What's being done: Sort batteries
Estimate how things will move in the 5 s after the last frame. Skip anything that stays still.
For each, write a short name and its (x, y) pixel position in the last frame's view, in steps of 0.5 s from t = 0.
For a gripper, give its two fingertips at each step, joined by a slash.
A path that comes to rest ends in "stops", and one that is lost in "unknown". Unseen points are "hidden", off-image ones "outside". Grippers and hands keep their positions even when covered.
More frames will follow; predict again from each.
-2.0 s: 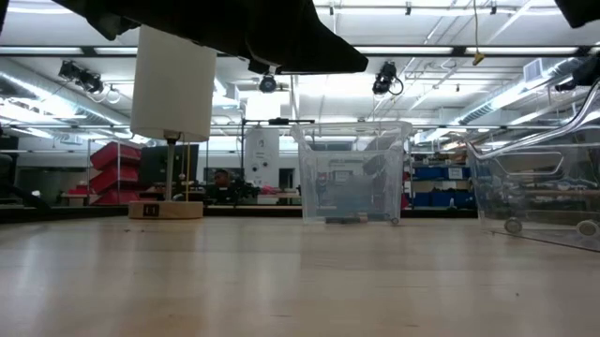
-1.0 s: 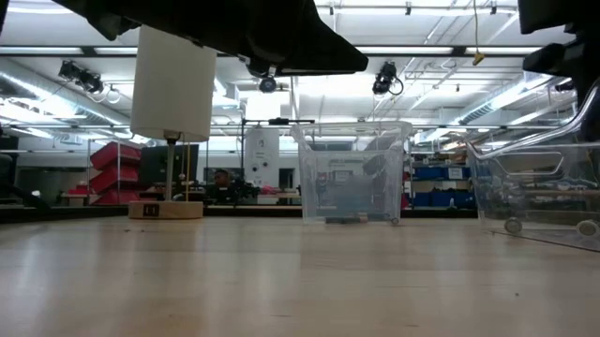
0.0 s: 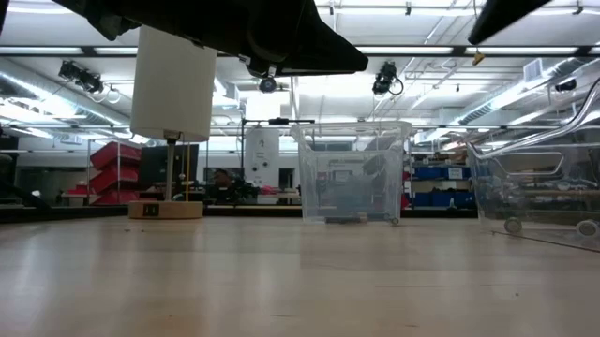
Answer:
robot's left gripper: (357, 66)/(366, 63) (356, 61)/(365, 57) outside outside outside outside (383, 9)/(382, 8) outside outside outside (254, 3)/(252, 2)
robot's right gripper: (475, 44)/(475, 44) outside outside outside outside outside outside outside outside outside outside

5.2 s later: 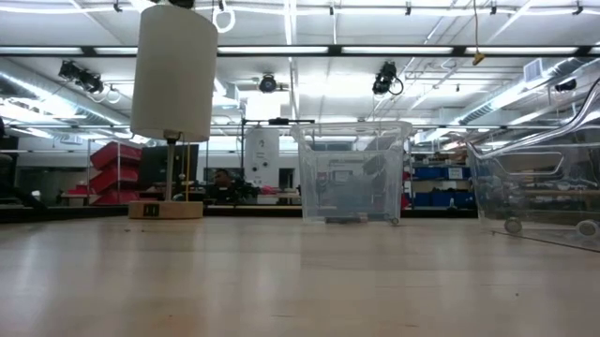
robot's left gripper: outside outside (224, 16)/(223, 14) (256, 42)/(256, 40) (286, 53)/(287, 52) (335, 79)/(339, 78) (334, 108)/(341, 112) (327, 123)/(333, 128) (325, 127)/(331, 131) (308, 84)/(315, 88) (276, 134)/(277, 134)
robot's right gripper: outside outside (360, 48)/(360, 48) (382, 84)/(382, 84) (445, 88)/(445, 88) (516, 87)/(516, 87) (535, 77)/(535, 77) (530, 77)/(530, 77) (545, 46)/(545, 46) (540, 42)/(540, 42) (531, 43)/(531, 43)

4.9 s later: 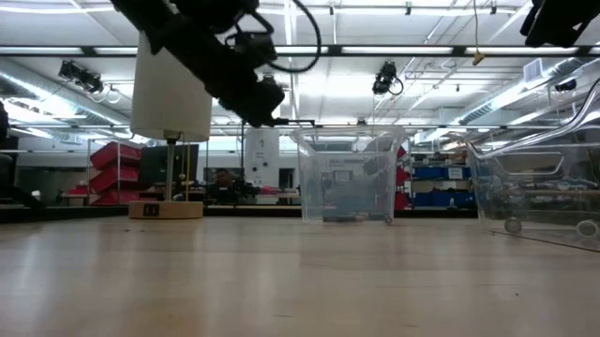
tall translucent plastic bin: (348, 174) (348, 174) (362, 174) (366, 174) (370, 174) (372, 174) (376, 174) stops
robot's left gripper: (275, 122)/(275, 122) (294, 149)/(294, 149) (311, 148)/(311, 148) (324, 151)/(324, 151) (319, 155)/(319, 155) (321, 168)/(321, 168) (323, 164)/(323, 164) (318, 154)/(318, 154) (317, 93)/(317, 93) (305, 86)/(305, 86) (304, 84)/(304, 84)
robot's right gripper: (532, 43)/(532, 43) (531, 44)/(531, 44) (524, 44)/(524, 44) (525, 43)/(525, 43) (527, 43)/(527, 43) (522, 43)/(522, 43) (522, 41)/(522, 41) outside outside outside outside

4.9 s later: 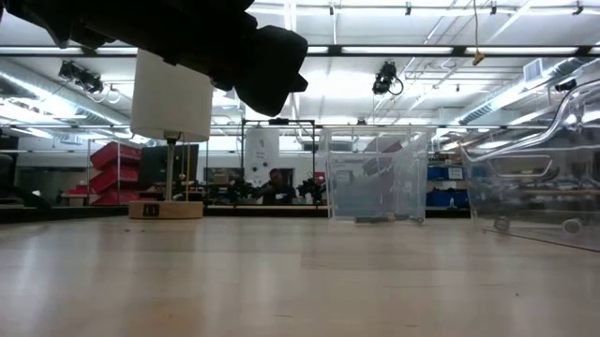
clear wheeled organizer bin: (542, 177) (538, 178) (533, 180) (527, 182) (524, 183) (522, 185) (520, 185) (520, 185) (517, 186) (507, 187) (493, 188)
robot's right gripper: outside outside outside outside outside (567, 129)/(567, 129) outside outside outside (583, 148)/(583, 148) (558, 149)/(558, 149)

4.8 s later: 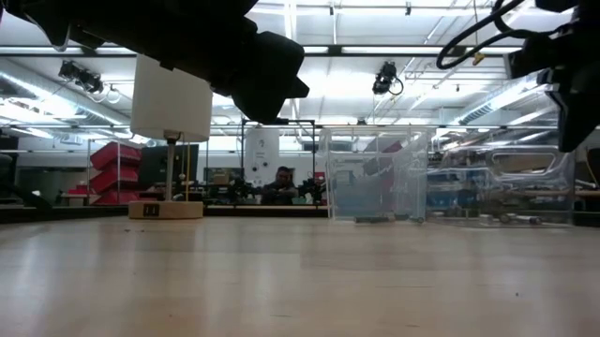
clear wheeled organizer bin: (498, 187) (487, 188) (476, 188) (473, 188) (469, 189) stops
robot's left gripper: (306, 90)/(306, 90) (306, 90)/(306, 90) (306, 90)/(306, 90) (306, 90)/(306, 90) (306, 90)/(306, 90) (310, 83)/(310, 83) outside (363, 24)/(363, 24) (247, 21)/(247, 21) (206, 47)/(206, 47) (179, 32)/(179, 32)
robot's right gripper: (567, 148)/(567, 148) (542, 150)/(542, 150) (516, 154)/(516, 154) (494, 156)/(494, 156) (492, 156)/(492, 156) (499, 147)/(499, 147) (418, 45)/(418, 45) outside outside outside outside

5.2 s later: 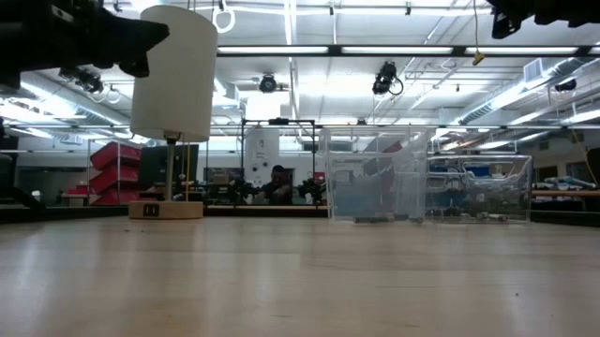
robot's left gripper: (169, 29)/(169, 29) (147, 30)/(147, 30) (136, 39)/(136, 39) (139, 81)/(139, 81) (140, 84)/(140, 84) (143, 80)/(143, 80) (144, 80)/(143, 80) (143, 93)/(143, 92) (148, 110)/(147, 110) (152, 71)/(151, 71) (147, 70)/(146, 70)
robot's right gripper: outside outside (503, 1)/(503, 1) (494, 53)/(494, 53) (483, 61)/(483, 61) stops

